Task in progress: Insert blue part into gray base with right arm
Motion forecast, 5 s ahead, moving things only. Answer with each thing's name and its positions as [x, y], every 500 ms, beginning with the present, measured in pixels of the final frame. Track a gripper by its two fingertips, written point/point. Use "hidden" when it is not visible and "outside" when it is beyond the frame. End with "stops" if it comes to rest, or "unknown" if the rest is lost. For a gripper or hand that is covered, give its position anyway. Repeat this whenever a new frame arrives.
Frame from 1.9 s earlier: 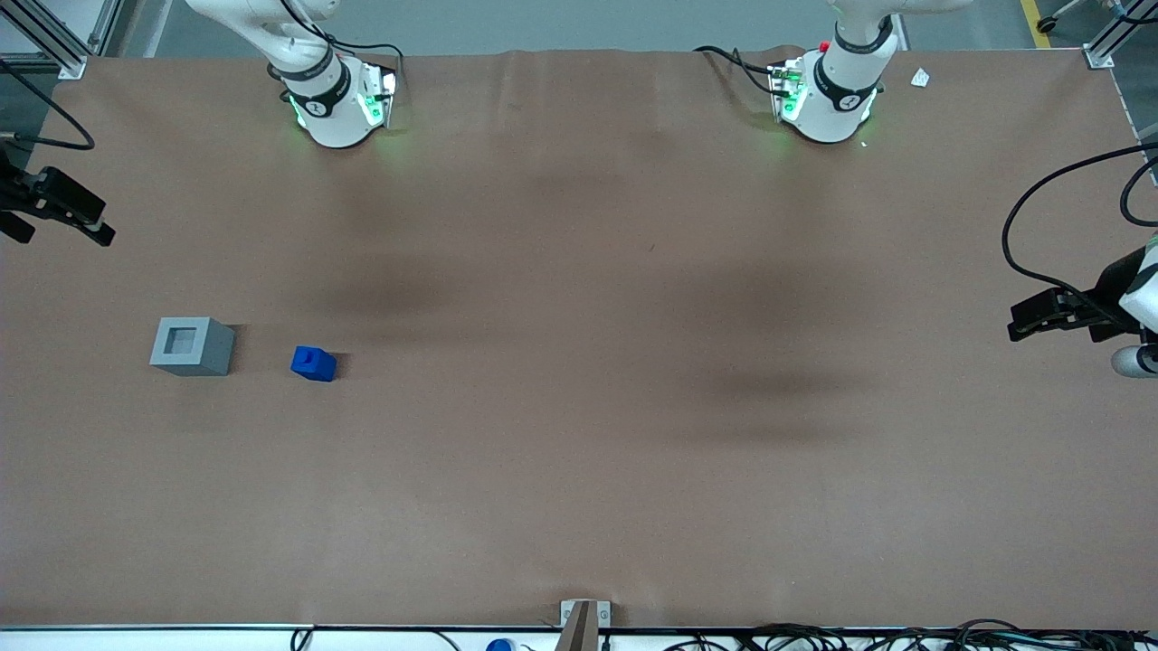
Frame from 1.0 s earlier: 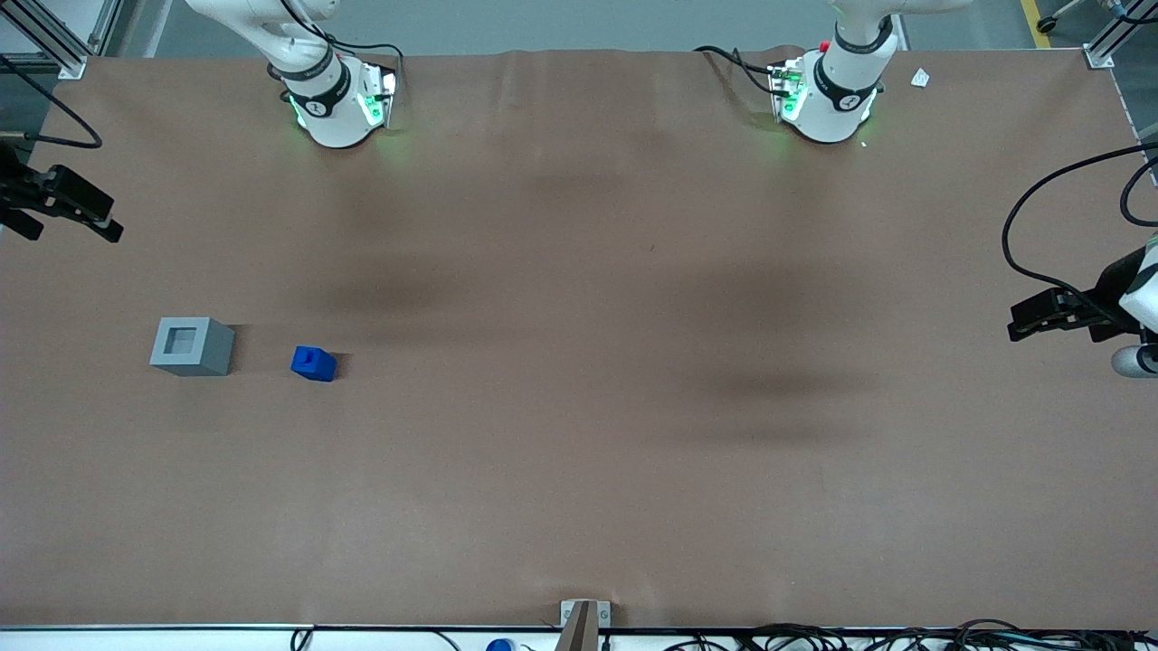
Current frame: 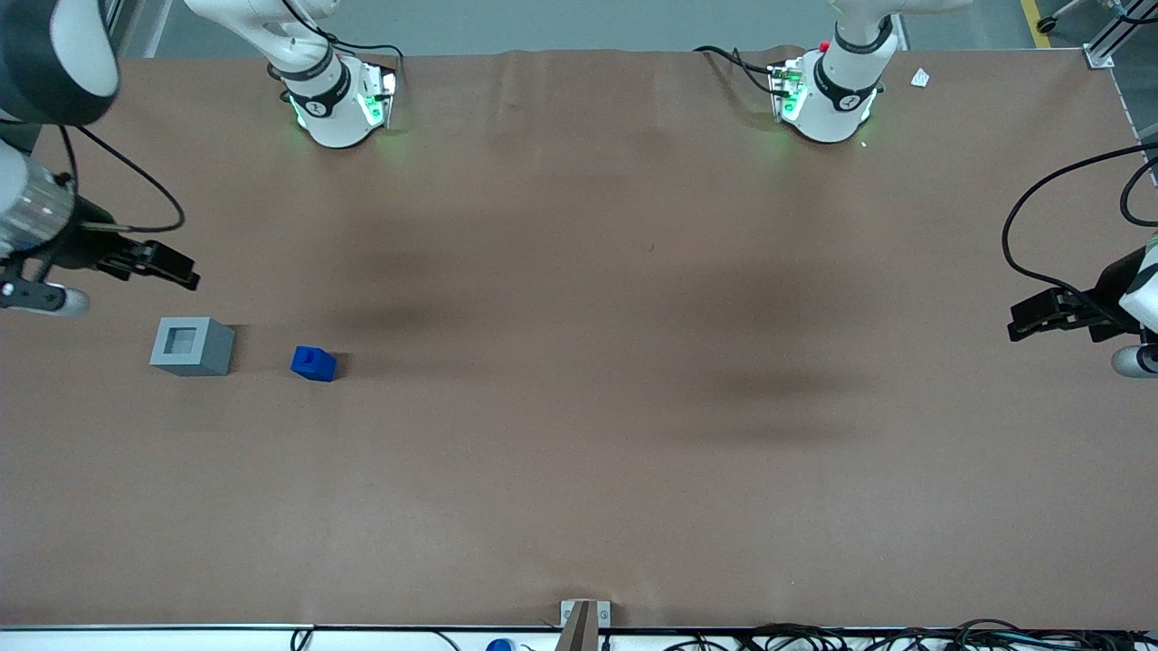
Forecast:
blue part: [313, 363] [313, 363] [313, 363] [313, 364] [314, 364] [314, 365] [299, 364] [252, 361] [205, 357] [174, 347] [150, 335]
left gripper: [194, 288]/[199, 278] [257, 330]/[260, 321] [305, 357]/[309, 346] [324, 369]/[328, 358] [325, 367]/[328, 356] [325, 366]/[329, 354] [309, 364]/[313, 351] [262, 360]/[264, 346] [214, 356]/[216, 341] [183, 346]/[184, 331] [157, 333]/[157, 319]

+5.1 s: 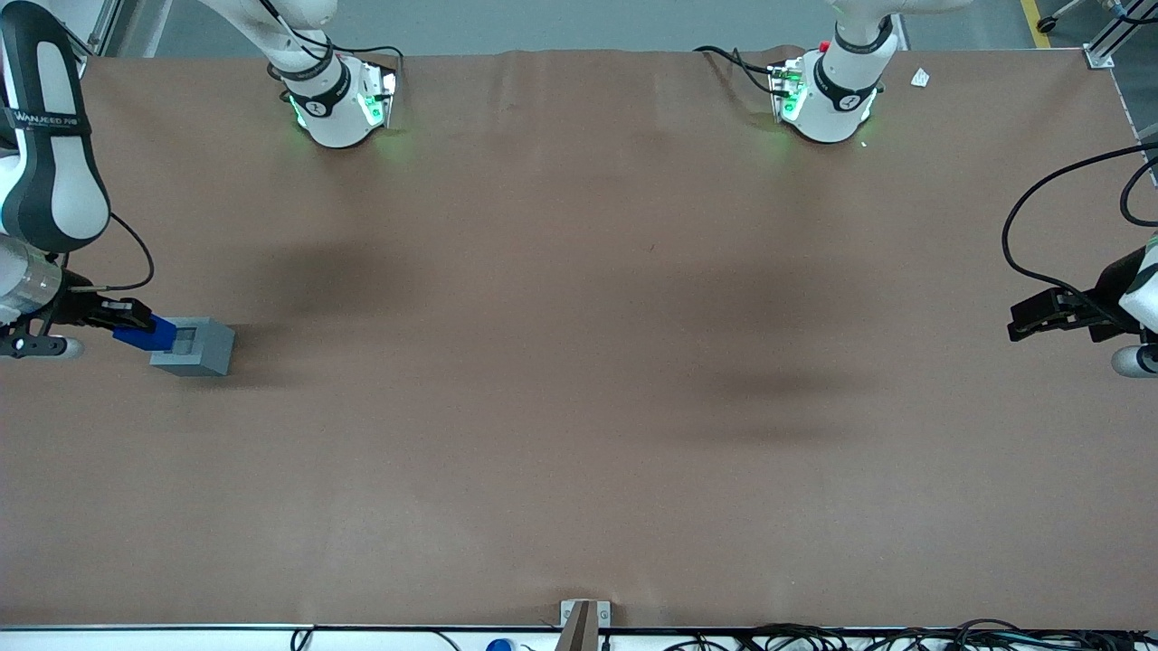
blue part: [145, 333] [150, 333] [156, 334] [161, 335] stops
left gripper: [152, 331]/[152, 316] [157, 332]/[157, 317] [163, 332]/[163, 318] [168, 333]/[168, 318] [172, 333]/[172, 318] [175, 333]/[175, 318] [177, 333]/[177, 318] [179, 334]/[179, 318] [191, 326]/[191, 307] [203, 317]/[203, 294] [206, 293]/[206, 266]

